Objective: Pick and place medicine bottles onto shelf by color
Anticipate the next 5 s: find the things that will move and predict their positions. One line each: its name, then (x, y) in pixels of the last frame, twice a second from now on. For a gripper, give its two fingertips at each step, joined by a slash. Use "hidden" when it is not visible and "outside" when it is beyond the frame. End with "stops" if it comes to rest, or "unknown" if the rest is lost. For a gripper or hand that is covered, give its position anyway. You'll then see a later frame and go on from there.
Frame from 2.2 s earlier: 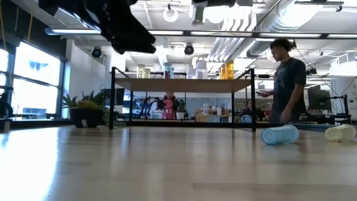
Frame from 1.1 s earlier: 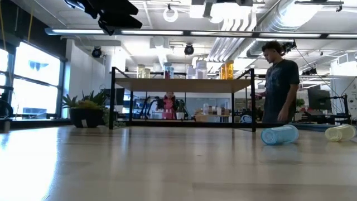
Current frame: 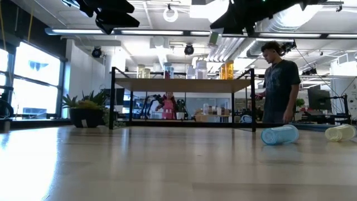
white-capped bottle with green label: (215, 37) (204, 50) (203, 56) (202, 61) (202, 65) (201, 67) stops
robot's left gripper: (141, 27)/(138, 16) (140, 30)/(136, 20) (139, 31)/(135, 21) stops
robot's right gripper: (211, 29)/(214, 33) (198, 43)/(202, 45) (198, 58)/(202, 59) (197, 57)/(201, 59) (195, 62)/(199, 65) (195, 63)/(199, 65) (195, 63)/(200, 66) (194, 63)/(200, 66) (192, 56)/(198, 59) (191, 37)/(197, 40) (190, 46)/(195, 49)

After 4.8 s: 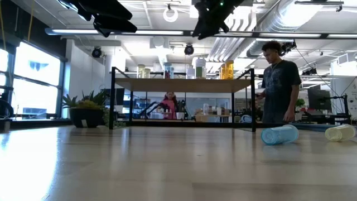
small clear medicine bottle: (191, 73) (191, 73) (191, 73) (191, 73) (191, 73) (192, 73) (195, 72) (201, 71) (202, 72) hidden hidden
robot's right gripper: (192, 37)/(198, 39) (186, 58)/(191, 60) (187, 61)/(192, 64) (188, 65)/(195, 68) (187, 70)/(194, 73) (189, 70)/(193, 72) (193, 67)/(196, 69) (201, 67)/(204, 68) (198, 67)/(201, 69) stops

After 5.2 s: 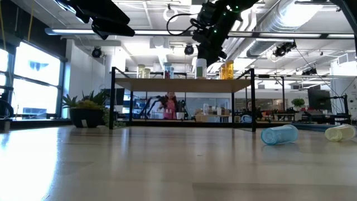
robot's right gripper: (197, 68)/(202, 70) (201, 52)/(206, 55) (215, 38)/(217, 42) (249, 45)/(250, 51) (286, 69)/(292, 74) (309, 84)/(323, 88) (330, 81)/(347, 85) (334, 83)/(337, 88) (350, 117)/(335, 114) (348, 136)/(329, 131) (349, 141)/(332, 136)

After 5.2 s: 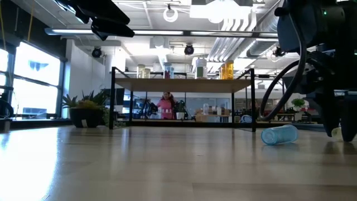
pale yellow medicine bottle: (345, 133) (345, 133) (346, 134) (348, 134) (342, 127) (314, 102) (280, 65) (261, 40) (244, 30) (212, 22) (188, 10)
robot's left gripper: (136, 37)/(133, 28) (136, 37)/(133, 28) (136, 37)/(133, 27) (136, 37)/(133, 27) (136, 37)/(133, 27) (136, 37)/(133, 27) (136, 36)/(132, 28) (137, 36)/(132, 29) (141, 27)/(134, 25) (142, 22)/(131, 29) outside/(126, 17)
robot's right gripper: (347, 140)/(334, 136) (347, 140)/(332, 135) (355, 140)/(335, 133) (356, 140)/(340, 135) (348, 138)/(339, 135) (304, 103)/(301, 101) (260, 48)/(261, 52) (251, 36)/(253, 42) (237, 23)/(240, 31) (202, 25)/(206, 33) (182, 13)/(185, 22)

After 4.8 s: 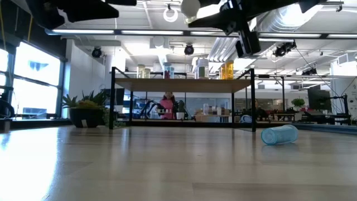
pale yellow medicine bottle: (190, 9) (186, 10) (187, 9) (189, 9) (190, 9) (190, 12) (187, 19) (175, 40) (147, 57) (129, 59) (128, 63)
robot's left gripper: (140, 8)/(125, 20) outside/(147, 18) outside/(180, 28) (200, 11)/(195, 34) (201, 17)/(198, 33) (200, 20)/(198, 31) (197, 28)/(195, 37) (185, 42)/(186, 47) (154, 62)/(155, 63) (129, 61)/(131, 61) (133, 63)/(134, 63)
robot's right gripper: (186, 14)/(189, 24) (182, 14)/(184, 23) (184, 12)/(187, 22) (184, 14)/(187, 23) (184, 15)/(188, 24) (183, 17)/(187, 29) (179, 13)/(183, 31) outside/(185, 14) outside outside (137, 15)/(142, 22)

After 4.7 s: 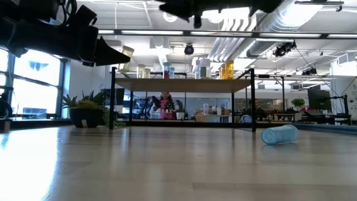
pale yellow medicine bottle: (126, 60) (129, 63) (131, 58) (132, 51) (133, 46) (133, 42) (133, 42) (134, 44) (135, 45) (137, 46) (139, 45)
robot's left gripper: (129, 61)/(130, 61) (134, 64)/(135, 64) (136, 58)/(137, 57) (137, 52)/(137, 51) (137, 47)/(138, 45) (138, 42)/(139, 40) (138, 43)/(139, 41) (138, 43)/(139, 41) (138, 44)/(139, 41) (136, 47)/(139, 45) (129, 51)/(133, 50)
robot's right gripper: outside/(160, 6) (131, 22)/(136, 28) (134, 30)/(139, 35) (131, 33)/(136, 37) (130, 30)/(135, 35) (130, 29)/(135, 35) (129, 28)/(132, 33) (130, 29)/(133, 34) (130, 31)/(133, 35) (134, 36)/(138, 39) (137, 33)/(140, 36)

